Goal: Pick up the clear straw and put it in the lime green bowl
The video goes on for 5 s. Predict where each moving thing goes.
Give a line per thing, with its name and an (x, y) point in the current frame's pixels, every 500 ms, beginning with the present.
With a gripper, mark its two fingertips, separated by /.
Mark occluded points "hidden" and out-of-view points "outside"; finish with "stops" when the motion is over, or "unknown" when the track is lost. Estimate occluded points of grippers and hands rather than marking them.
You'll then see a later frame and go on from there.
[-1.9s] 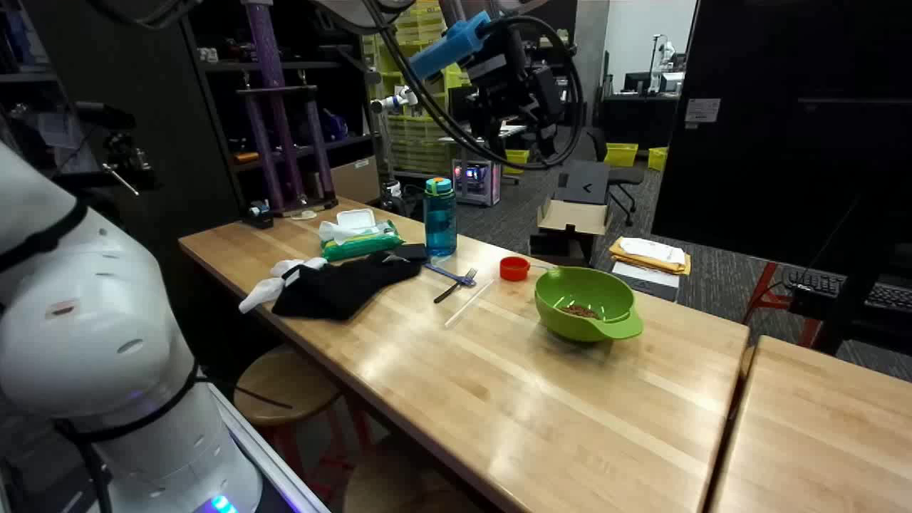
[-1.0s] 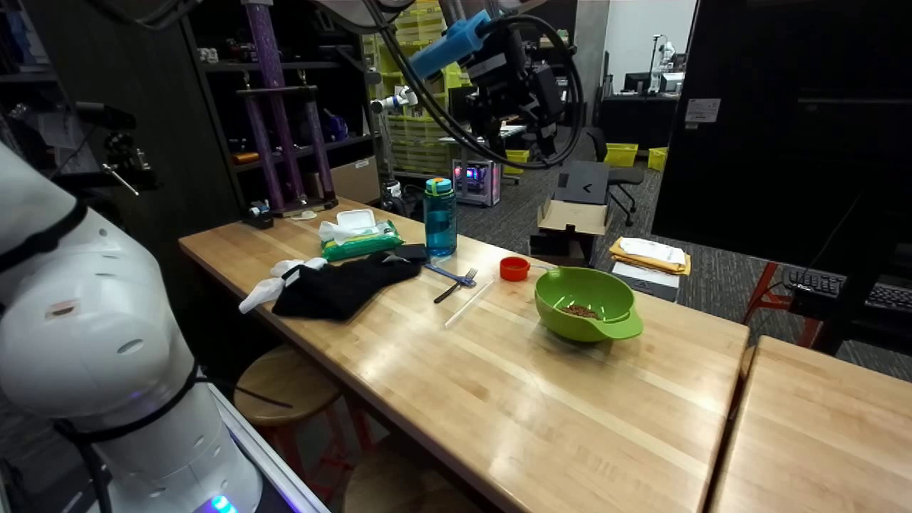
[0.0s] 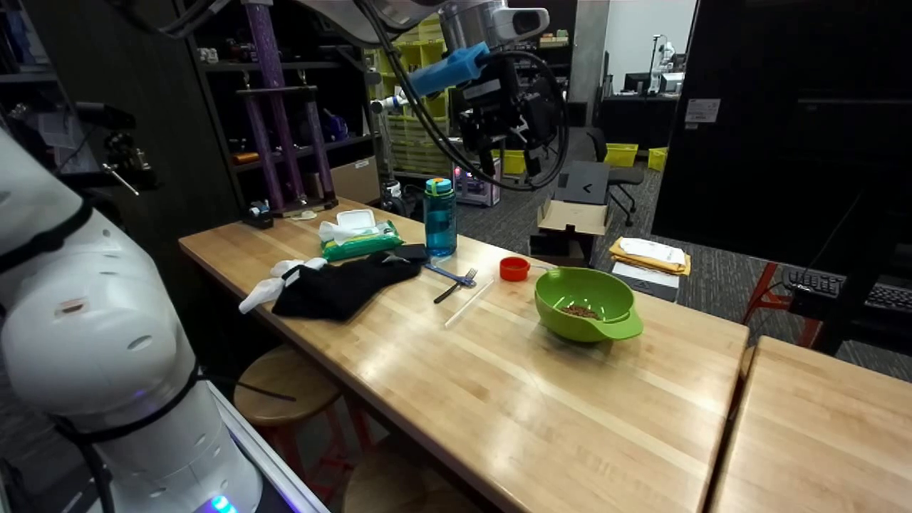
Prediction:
gripper: (535, 175)/(493, 176) (510, 192)/(472, 188) (500, 223)/(466, 212) (489, 249)/(457, 236) (480, 274)/(449, 259) (477, 291)/(447, 277) (481, 304)/(451, 290) (486, 304)/(454, 292) (483, 301)/(452, 289) (483, 301)/(451, 289) (479, 312)/(448, 300)

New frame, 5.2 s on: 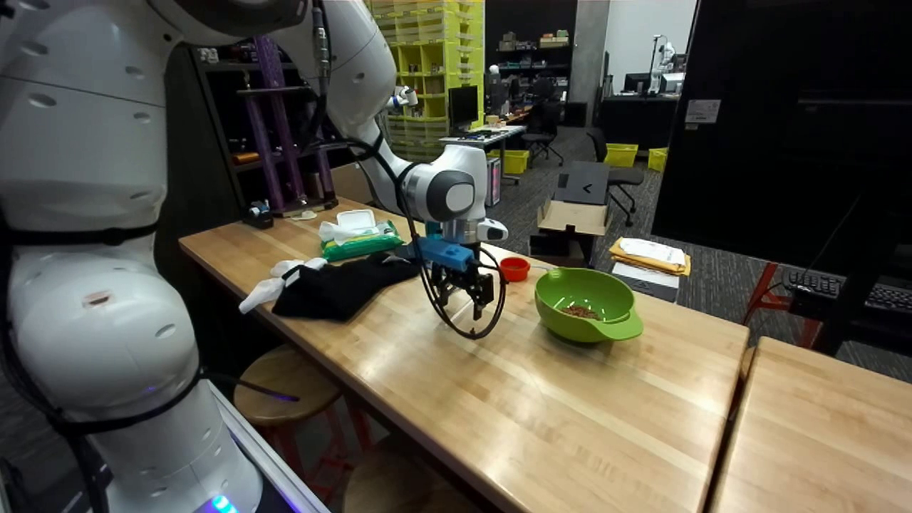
clear straw: (469, 304) (466, 304) (463, 300) (467, 302) (467, 295) (468, 283) (477, 275) (493, 275) (514, 271) (535, 265) (556, 255)
gripper: (476, 318)/(445, 306) (471, 316)/(447, 308) (456, 310)/(450, 308) (462, 313)/(460, 312) (460, 308)/(458, 307) (460, 296)/(458, 296) (466, 288)/(464, 287) (482, 286)/(479, 286) (507, 284)/(504, 284) (528, 275)/(526, 275) (552, 265)/(549, 265)

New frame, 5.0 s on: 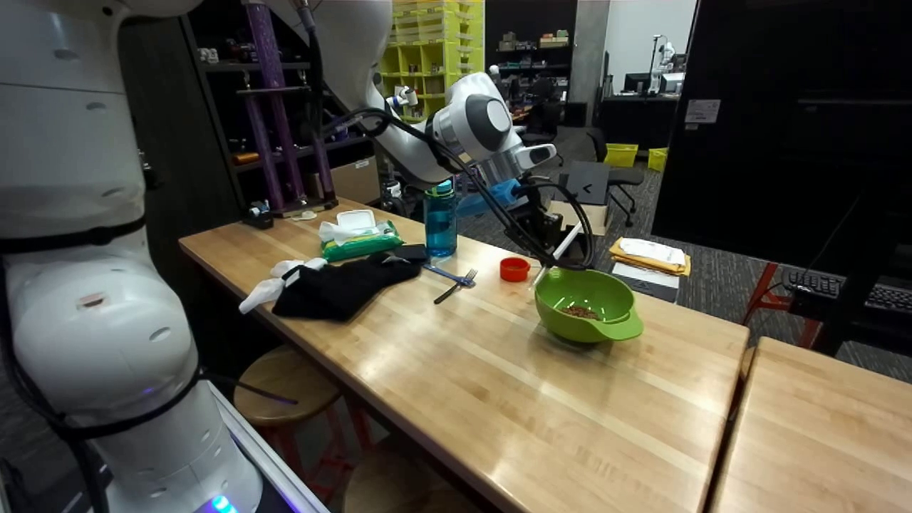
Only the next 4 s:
clear straw: (556, 255) (578, 260) (584, 265) (583, 272) (585, 278) (592, 279) stops
gripper: (552, 265)/(549, 265) (575, 271)/(573, 271) (582, 270)/(579, 270) (576, 288)/(574, 288) (585, 285)/(567, 286) (583, 265)/(549, 268) (557, 250)/(524, 254) (512, 260)/(482, 257) (486, 279)/(456, 273)

